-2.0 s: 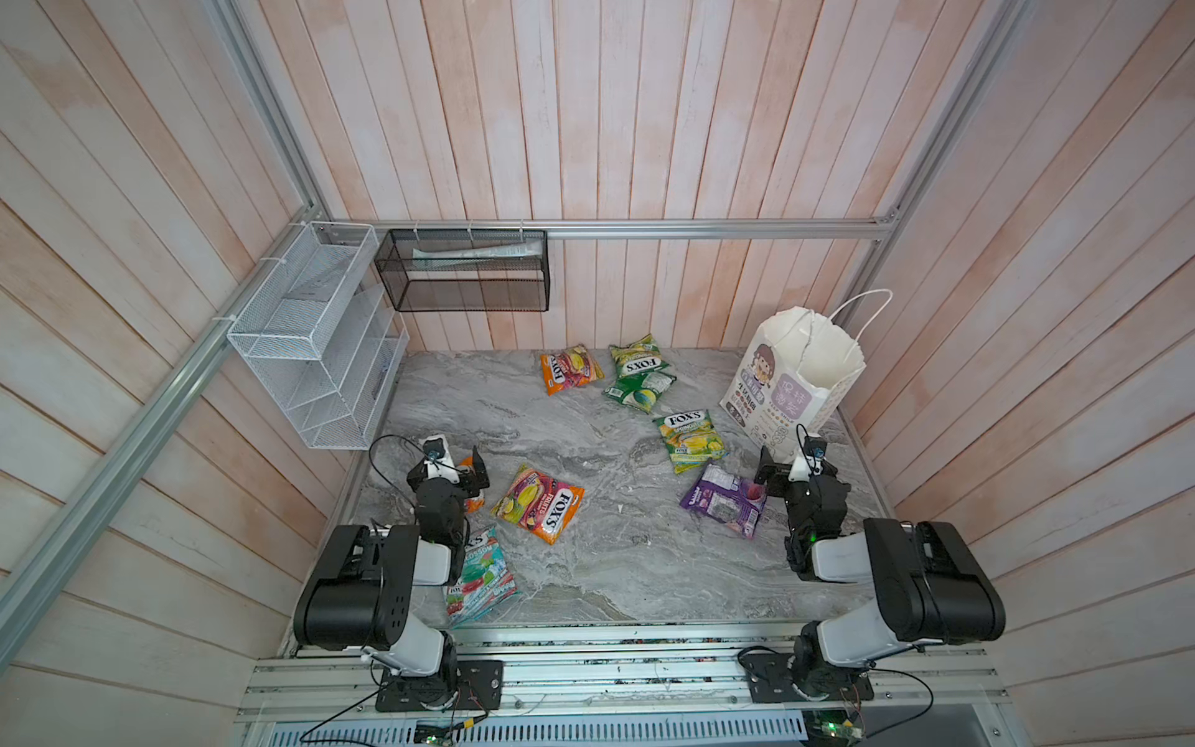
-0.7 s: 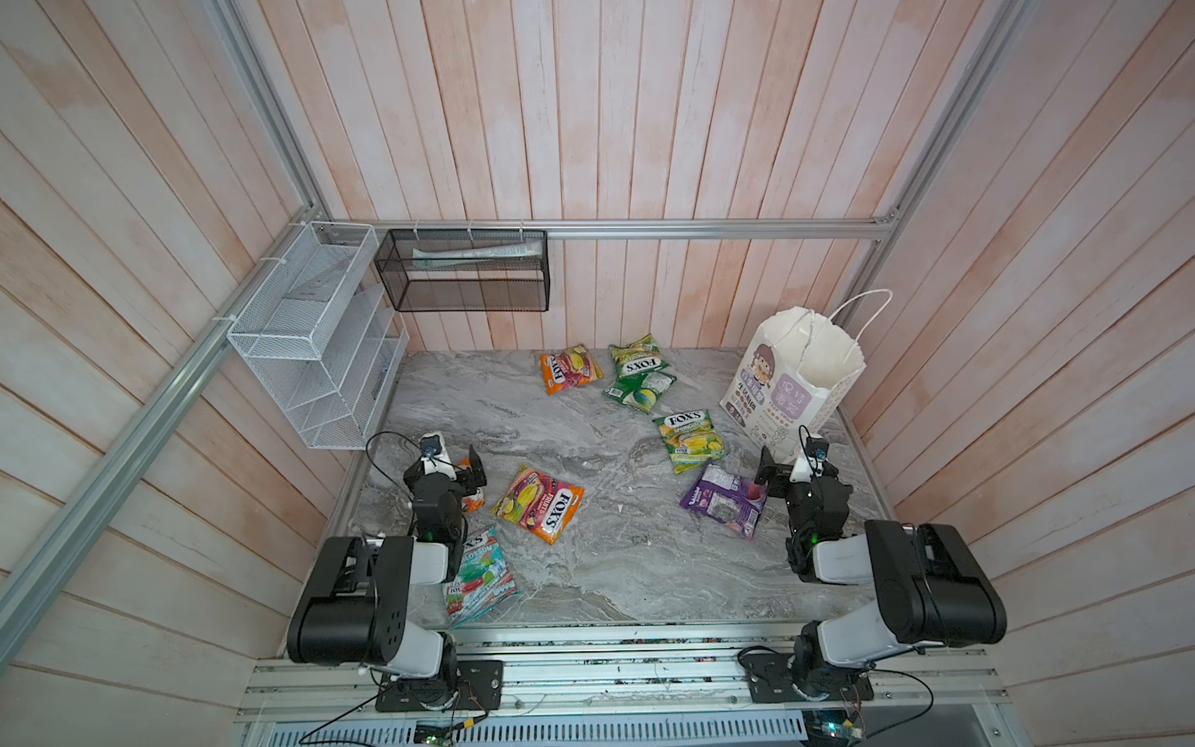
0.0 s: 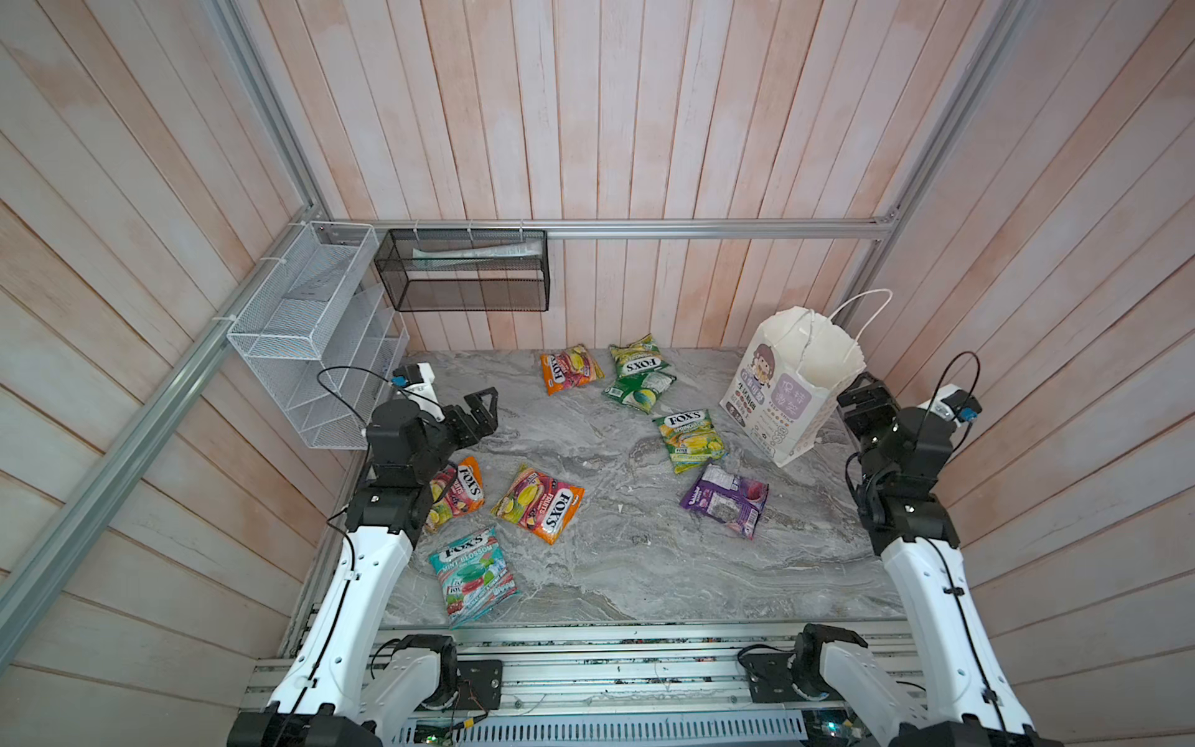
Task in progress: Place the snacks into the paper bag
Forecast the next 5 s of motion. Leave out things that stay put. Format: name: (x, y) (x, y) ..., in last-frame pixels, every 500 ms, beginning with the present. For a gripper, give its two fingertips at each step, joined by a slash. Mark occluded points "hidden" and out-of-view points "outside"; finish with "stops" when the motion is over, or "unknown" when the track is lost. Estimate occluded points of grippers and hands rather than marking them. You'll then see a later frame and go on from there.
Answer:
white paper bag: (792, 385) (792, 385) (792, 385) (791, 385) (740, 379) (659, 382) (602, 422) (615, 422) (621, 424) stops
orange Fox's candy packet: (450, 493) (450, 493) (450, 493) (450, 493) (450, 493) (450, 493) (450, 493) (450, 493) (450, 492) (452, 488) (453, 466)
robot's left gripper: (454, 407)/(493, 391) (501, 428)/(541, 425) (501, 427)/(541, 426) (500, 428)/(540, 426) (485, 427)/(528, 422) (447, 449)/(493, 431) (407, 463)/(451, 432) (413, 503)/(439, 462) (426, 531)/(447, 488) (431, 519)/(444, 486) (439, 491)/(442, 485)
robot's right gripper: (863, 377)/(892, 417) (853, 363)/(868, 396) (842, 378)/(850, 398) (839, 387)/(839, 387) (823, 353)/(823, 353) (696, 375)/(697, 375) (655, 420)/(655, 421) (671, 419)/(671, 420) stops

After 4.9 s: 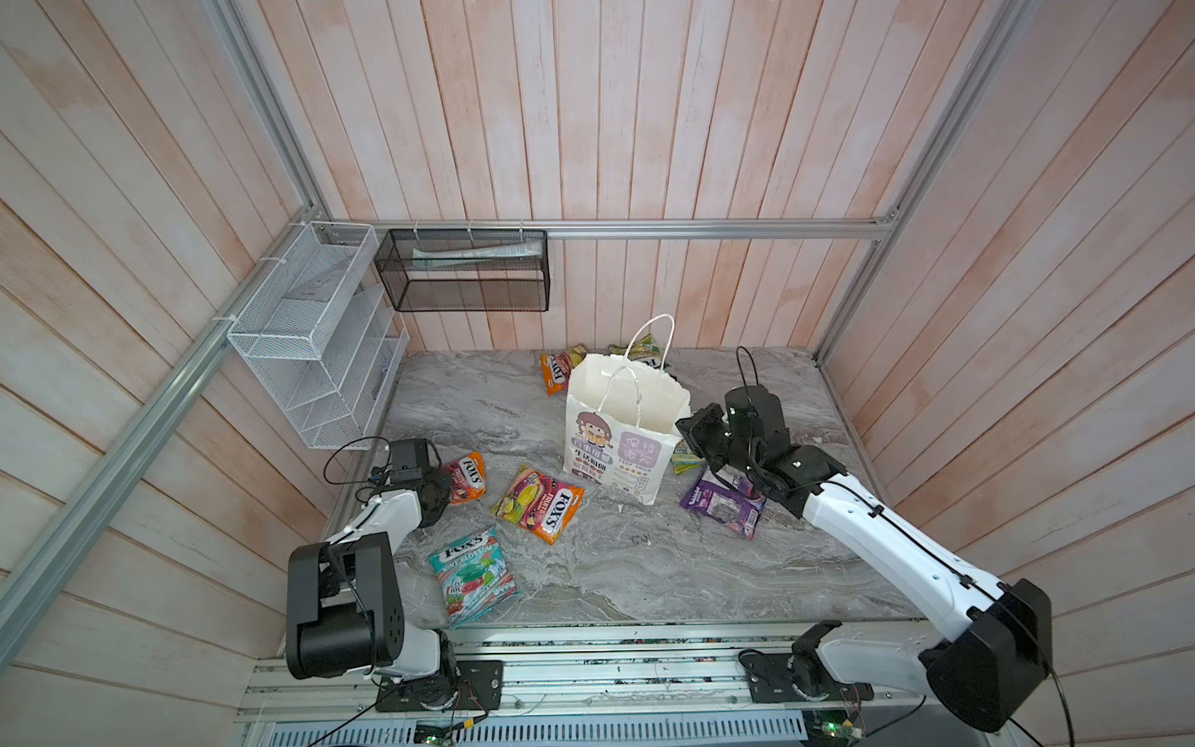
orange Fox's candy packet: (452, 484) (458, 393) (506, 332) (571, 345) (625, 355) (634, 355) (633, 355) (620, 355) (609, 334) (601, 344) (607, 365)
robot's left gripper: (439, 495)/(441, 490) (436, 414)/(439, 407) (499, 293)/(505, 289) (597, 307)/(604, 305) (604, 340)/(611, 339) (596, 306)/(603, 306) (612, 351)/(617, 352) (594, 342)/(601, 343) (583, 326)/(590, 333) (582, 328)/(587, 336) (592, 344)/(596, 353)

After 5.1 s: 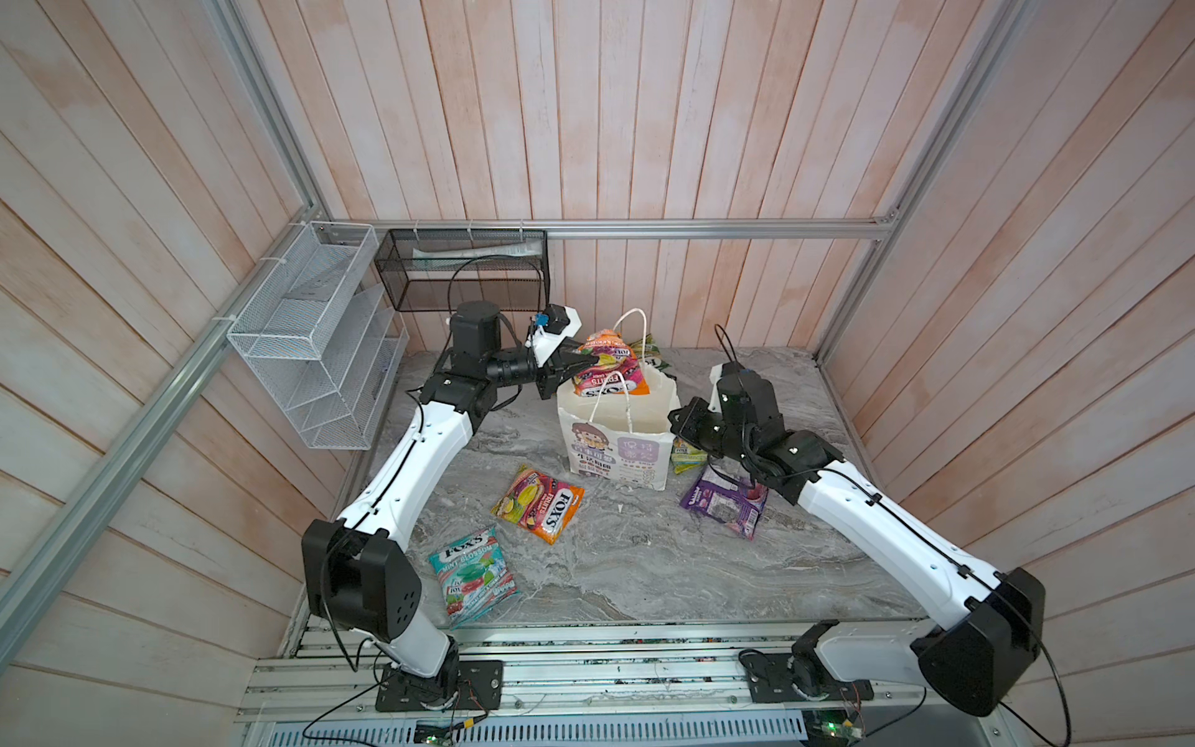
orange Fox's candy packet: (609, 370) (609, 420) hidden hidden hidden hidden hidden hidden hidden hidden hidden
teal Fox's candy packet: (474, 573) (474, 573) (474, 573) (474, 573) (473, 574) (474, 572) (477, 565) (476, 504) (512, 418) (556, 329) (621, 322)
robot's left gripper: (594, 350)/(597, 358) (599, 331)/(618, 367) (495, 281)/(545, 288) (482, 474)/(521, 450) (470, 575)/(502, 534) (469, 576)/(496, 537) (477, 559)/(484, 550) (474, 494)/(478, 489) (477, 382)/(481, 378) (547, 314)/(550, 310) (626, 294)/(628, 289)

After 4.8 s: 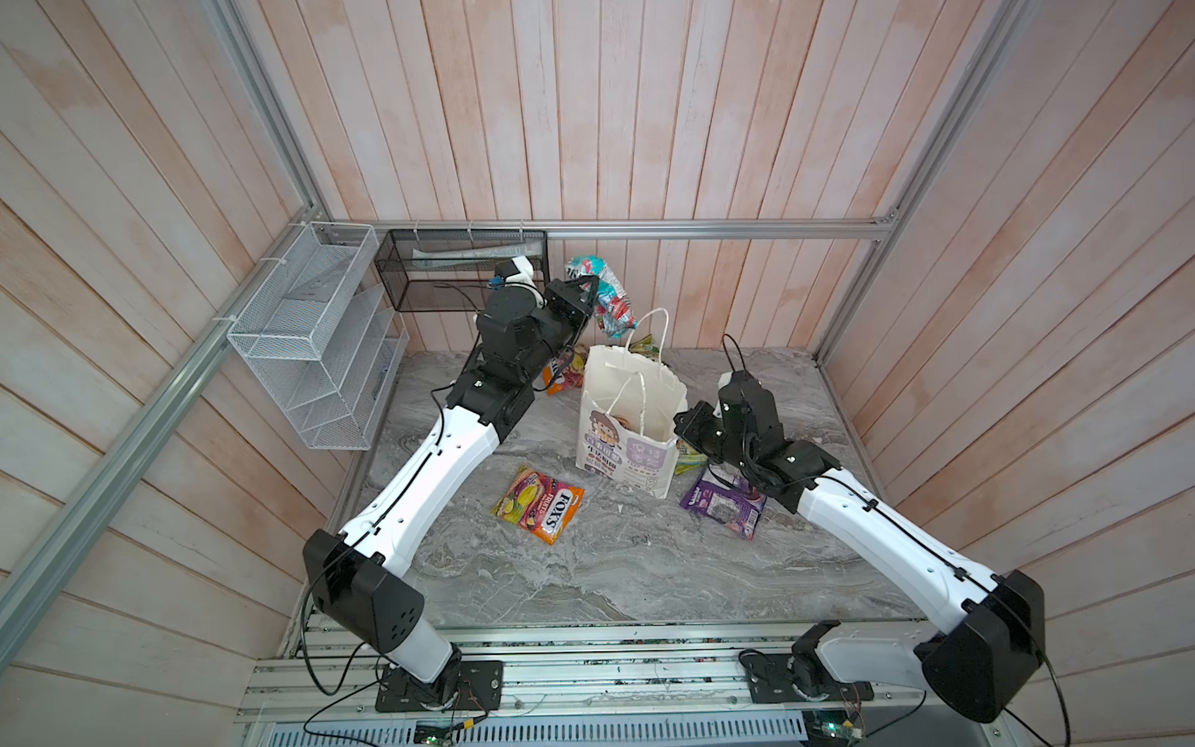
teal Fox's candy packet: (601, 297) (652, 359) (648, 388) (635, 430) stops
robot's left gripper: (593, 284)/(595, 279) (642, 338)/(642, 338) (639, 369)/(639, 368) (632, 365)/(639, 349) (602, 327)/(621, 303) (495, 350)/(530, 325) (484, 476)/(520, 446) (480, 535)/(508, 502) (489, 529)/(519, 502) (495, 518)/(523, 499) (504, 509)/(521, 498)

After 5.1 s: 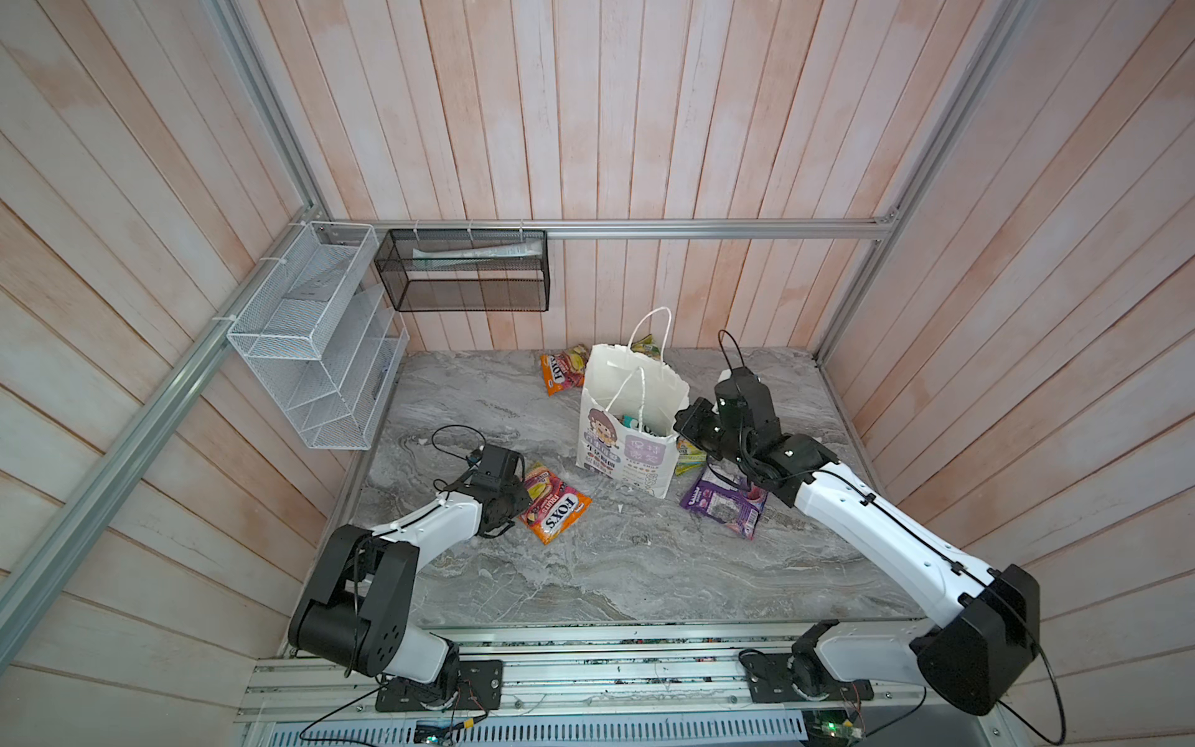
orange Fox's candy packet: (547, 500) (553, 495) (530, 471) (512, 394) (534, 325) (603, 308) (622, 332) (640, 357) (644, 369) (637, 400) (624, 435)
robot's left gripper: (507, 507)/(521, 498) (521, 490)/(521, 489) (514, 454)/(514, 454) (494, 382)/(495, 381) (515, 312)/(515, 312) (587, 294)/(587, 294) (608, 320)/(608, 321) (620, 341)/(620, 341) (626, 350)/(626, 350) (625, 343)/(630, 354) (594, 300)/(618, 312)

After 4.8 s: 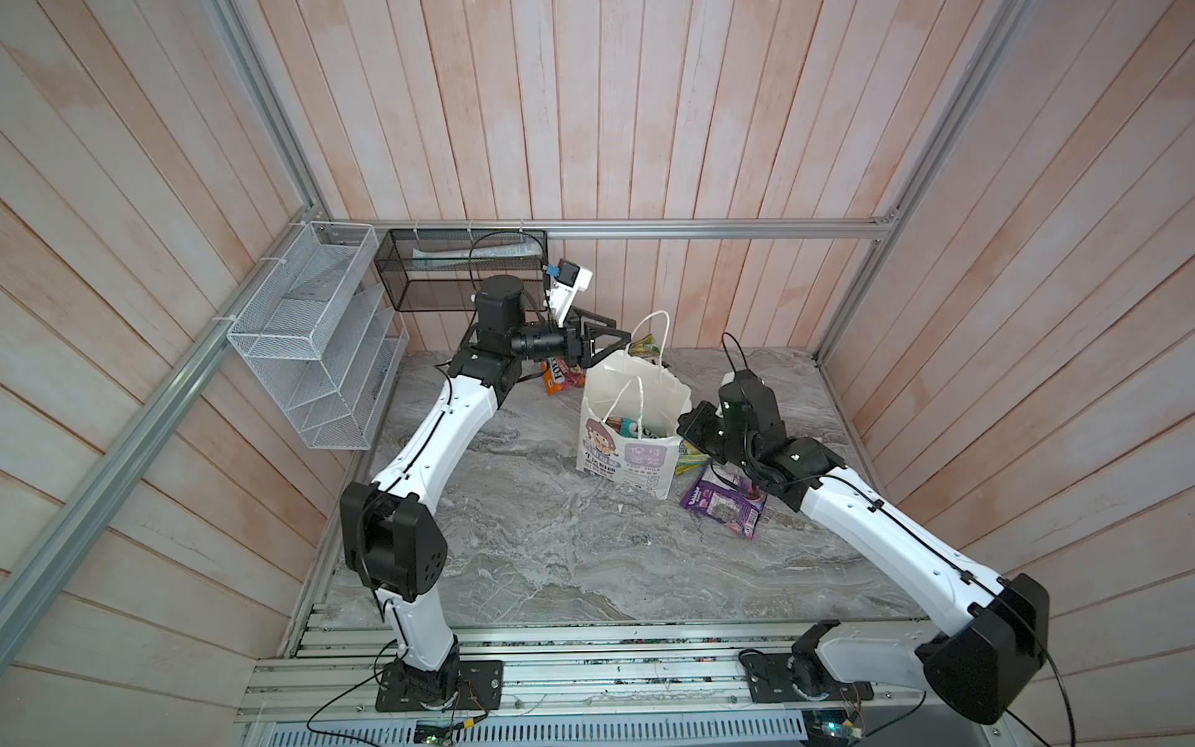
white paper bag: (631, 424) (625, 422) (617, 422) (607, 433) (607, 435) (607, 435) (607, 435) (604, 436) (593, 431) (579, 423) (578, 427)
orange Fox's candy packet: (627, 435) (619, 434) (610, 434) (599, 443) (597, 446) (597, 446) (597, 446) (595, 441) (583, 433) (570, 427) (570, 431)
robot's left gripper: (616, 324)/(629, 338) (561, 315)/(593, 317) (514, 335)/(552, 326) (487, 339)/(530, 324) (489, 379)/(522, 355) (546, 445)/(596, 430) (554, 445)/(575, 435) (549, 415)/(550, 414) (532, 387)/(533, 387) (527, 397)/(527, 397) (523, 396)/(523, 396)
robot's right gripper: (681, 418)/(682, 418) (674, 418)/(675, 419) (633, 414)/(634, 414) (614, 417)/(626, 436) (629, 411)/(663, 437) (698, 401)/(741, 419) (728, 424)/(770, 438) (728, 426)/(771, 440) (721, 453)/(759, 472) (757, 484)/(786, 517) (750, 495)/(772, 518)

